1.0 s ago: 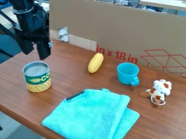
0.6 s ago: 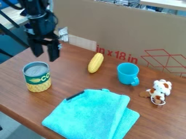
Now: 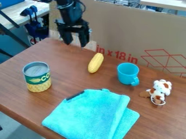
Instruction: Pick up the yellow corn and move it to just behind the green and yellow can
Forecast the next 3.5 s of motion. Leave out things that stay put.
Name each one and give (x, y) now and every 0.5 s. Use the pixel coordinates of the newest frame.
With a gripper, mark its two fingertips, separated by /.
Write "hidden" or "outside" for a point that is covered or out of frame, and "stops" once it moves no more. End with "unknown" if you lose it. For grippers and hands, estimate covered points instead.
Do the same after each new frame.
yellow corn cob: (96, 63) (96, 63) (96, 63) (93, 62) (86, 55) (62, 39) (36, 46) (25, 58)
black robot gripper: (68, 44)/(83, 47) (81, 56)/(96, 57) (87, 63)/(101, 66) (86, 64)/(99, 68) (81, 56)/(94, 60) (58, 41)/(71, 45) (32, 48)/(43, 52) (22, 60)/(34, 64)

